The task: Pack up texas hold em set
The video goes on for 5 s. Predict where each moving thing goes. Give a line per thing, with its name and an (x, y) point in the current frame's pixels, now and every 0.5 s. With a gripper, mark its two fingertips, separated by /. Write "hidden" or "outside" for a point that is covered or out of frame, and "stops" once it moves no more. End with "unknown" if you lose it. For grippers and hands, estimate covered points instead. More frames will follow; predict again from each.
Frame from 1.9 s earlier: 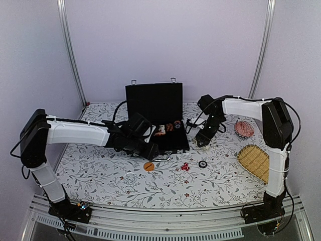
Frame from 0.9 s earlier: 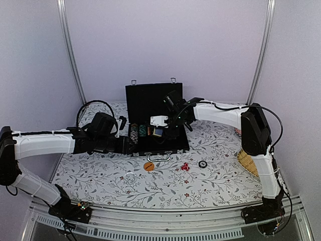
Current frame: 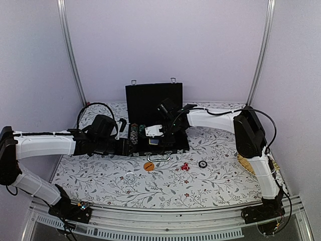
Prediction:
robot's left gripper: (125, 147)/(135, 148) (126, 148)/(135, 148) (132, 135)/(142, 137) (148, 128)/(149, 128) (154, 135)/(154, 135) (156, 136)/(156, 136) (160, 140)/(160, 140) (157, 130)/(161, 131) (171, 148)/(176, 154) (174, 166)/(178, 172) (177, 166)/(180, 171)
robot's right gripper: (158, 147)/(156, 133) (160, 149)/(157, 133) (165, 144)/(162, 127) (200, 141)/(204, 129) (203, 142)/(208, 132) (203, 144)/(208, 135) (203, 145)/(207, 136) (203, 145)/(207, 135) (203, 143)/(208, 134) (209, 140)/(215, 132) (210, 141)/(216, 132)

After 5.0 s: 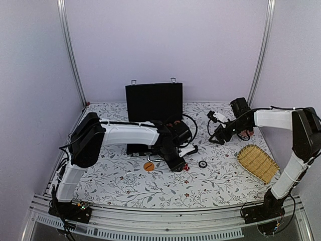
pair of red dice: (183, 168) (183, 168) hidden hidden hidden hidden hidden hidden hidden (152, 137) hidden
robot's left gripper: (177, 166)/(180, 171) (180, 166)/(182, 170) (182, 167)/(184, 169) (181, 164)/(182, 166) (161, 136)/(164, 137) (151, 135)/(153, 136) (150, 134)/(152, 135) (149, 135)/(152, 136) (149, 134)/(153, 135) (154, 134)/(156, 135) (154, 137)/(155, 138)

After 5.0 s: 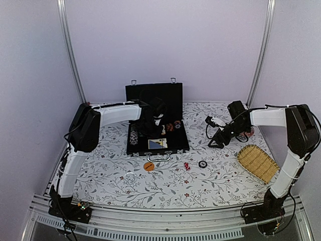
robot's left gripper: (154, 137)/(155, 138) (155, 134)/(158, 135) (149, 130)/(155, 133) (149, 137)/(153, 139) (150, 136)/(153, 138) (151, 136)/(153, 137) (152, 138)/(154, 138) (148, 137)/(151, 138) (156, 127)/(162, 130) (181, 156)/(185, 160) (183, 161)/(187, 165)

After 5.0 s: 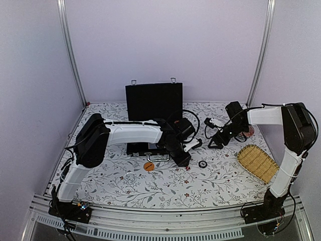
robot's left gripper: (183, 161)/(187, 165) (182, 162)/(186, 166) (182, 163)/(185, 167) (183, 162)/(186, 166) (184, 163)/(185, 165) (181, 145)/(183, 147) (157, 133)/(160, 134) (152, 135)/(155, 136) (152, 136)/(155, 136) (153, 136)/(155, 137) (152, 137)/(157, 138)

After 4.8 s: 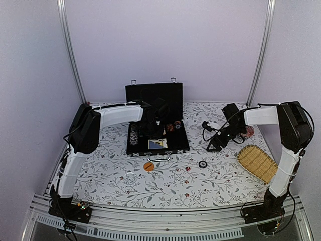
robot's left gripper: (152, 137)/(157, 138) (153, 131)/(159, 132) (156, 124)/(162, 125) (171, 146)/(175, 149) (183, 163)/(187, 167) (184, 164)/(188, 168) (186, 164)/(190, 169) (186, 166)/(189, 169) (185, 158)/(187, 160) (161, 127)/(163, 128) (154, 131)/(157, 131)
robot's right gripper: (207, 150)/(212, 143) (207, 150)/(212, 143) (207, 151)/(212, 143) (207, 150)/(212, 143) (213, 127)/(219, 119) (212, 127)/(217, 119) (212, 127)/(217, 119) (211, 129)/(216, 121) stops

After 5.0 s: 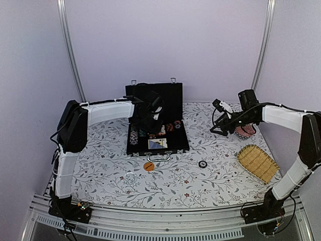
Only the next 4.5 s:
robot's left gripper: (154, 131)/(157, 132) (155, 137)/(158, 137) (157, 137)/(159, 137) (156, 136)/(160, 137) (161, 133)/(164, 134) (162, 137)/(164, 137) (157, 136)/(160, 137) (161, 117)/(168, 119) (142, 140)/(152, 147) (130, 133)/(147, 139)
robot's right gripper: (211, 131)/(216, 123) (211, 132)/(215, 124) (211, 133)/(215, 125) (210, 134)/(215, 127) (210, 135)/(215, 128) (210, 135)/(215, 128) (209, 137)/(214, 129) (209, 137)/(214, 129) (205, 135)/(209, 126) (201, 160)/(203, 149)

